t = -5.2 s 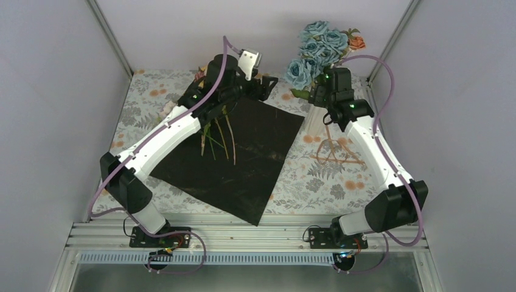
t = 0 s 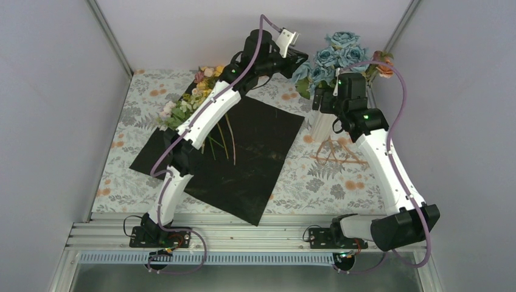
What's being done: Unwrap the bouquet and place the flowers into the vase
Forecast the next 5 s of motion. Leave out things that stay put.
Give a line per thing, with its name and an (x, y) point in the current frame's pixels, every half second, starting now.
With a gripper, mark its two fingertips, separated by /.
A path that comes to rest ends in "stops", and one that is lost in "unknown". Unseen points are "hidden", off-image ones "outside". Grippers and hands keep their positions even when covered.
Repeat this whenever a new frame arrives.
peach rose stem: (375, 70) (376, 72) (377, 74) (378, 77) (380, 79) (381, 81) (382, 83) (383, 85) (384, 87) (386, 89) (387, 91)
robot's left gripper: (307, 58)/(308, 58) (302, 57)/(306, 60) (296, 51)/(311, 65) (304, 55)/(317, 70) (309, 68)/(319, 78) (310, 64)/(311, 65) (310, 63)/(312, 65) (307, 62)/(319, 70) (307, 59)/(321, 69) (314, 62)/(317, 64) (313, 63)/(314, 64)
robot's right gripper: (317, 93)/(345, 96) (316, 97)/(344, 100) (316, 94)/(344, 98) (316, 94)/(345, 97) (317, 94)/(345, 97) (318, 94)/(346, 98) (320, 94)/(349, 98) (327, 91)/(356, 96) (322, 101)/(350, 106) (323, 103)/(352, 108) (328, 95)/(358, 100)

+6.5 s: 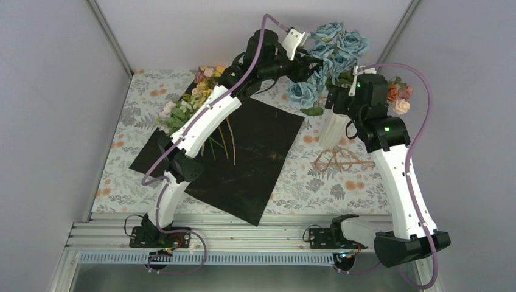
peach rose stem: (390, 98) (391, 99) (391, 101) (392, 103) (392, 105) (393, 106) (393, 108) (393, 108) (393, 106) stops
robot's left gripper: (311, 55)/(322, 63) (313, 62)/(322, 68) (311, 62)/(320, 68) (298, 45)/(314, 53) (308, 50)/(323, 57) (323, 65)/(325, 66) (319, 61)/(321, 61) (318, 59)/(320, 59) (316, 57)/(318, 58) stops
robot's right gripper: (331, 89)/(361, 93) (331, 97)/(362, 101) (332, 92)/(363, 97) (334, 89)/(363, 93) (333, 90)/(363, 94) (331, 92)/(362, 96) (333, 97)/(364, 99) (335, 87)/(367, 90) (335, 87)/(368, 90) (332, 92)/(363, 95) (331, 104)/(362, 108)

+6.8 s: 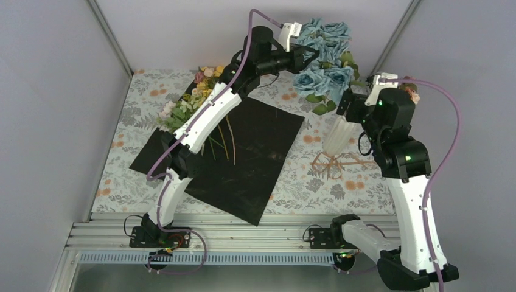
blue rose bunch: (326, 66) (313, 64) (300, 62) (288, 59) (278, 65) (272, 79) (267, 79) (272, 101) (284, 110) (288, 137) (290, 170)
robot's left gripper: (316, 52)/(318, 53) (315, 39)/(317, 39) (294, 14)/(297, 15) (262, 18)/(265, 19) (266, 44)/(268, 46) (271, 66)/(272, 67) (248, 48)/(264, 61) (192, 71)/(215, 84) (225, 90)/(242, 105) (231, 77)/(246, 99) (255, 112)/(253, 141)
robot's right gripper: (344, 90)/(377, 95) (347, 83)/(382, 85) (333, 84)/(368, 75) (312, 100)/(339, 80) (294, 97)/(307, 84) (277, 105)/(285, 91) (277, 91)/(277, 90) (280, 75)/(281, 74) (273, 67)/(277, 63) (278, 97)/(286, 75) (282, 131)/(283, 107)

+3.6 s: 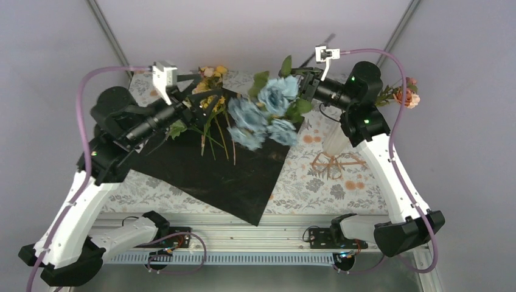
blue rose bunch: (274, 106) (286, 110) (288, 143) (290, 177) (275, 142) (270, 127) (264, 130) (260, 134) (260, 136) (255, 131) (252, 129)
robot's left gripper: (202, 77)/(222, 91) (227, 84)/(243, 100) (233, 84)/(245, 111) (255, 110)/(254, 140) (264, 87)/(272, 109) (273, 88)/(283, 109) (280, 93)/(281, 96) (280, 98)/(280, 99) (279, 102)/(279, 102) (267, 92)/(267, 92) (264, 91)/(264, 92)
robot's right gripper: (280, 72)/(280, 72) (272, 72)/(277, 66) (281, 112)/(286, 87) (282, 129)/(283, 104) (272, 94)/(281, 73) (268, 85)/(281, 68) (268, 88)/(281, 71) (270, 104)/(285, 78) (272, 106)/(283, 85) (271, 116)/(283, 88) (274, 117)/(285, 90)

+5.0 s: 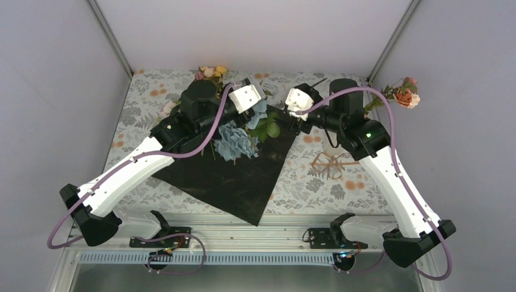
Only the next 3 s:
robot's left gripper: (264, 92)/(264, 93) (265, 97)/(265, 98) (266, 96)/(266, 96) (265, 94)/(265, 94) (261, 88)/(261, 89) (257, 92)/(257, 92) (253, 99)/(253, 99)
robot's right gripper: (275, 118)/(286, 91) (281, 135)/(284, 109) (275, 128)/(276, 105) (280, 127)/(283, 102) (279, 131)/(292, 103) (313, 74)/(332, 72) (343, 93)/(354, 95)

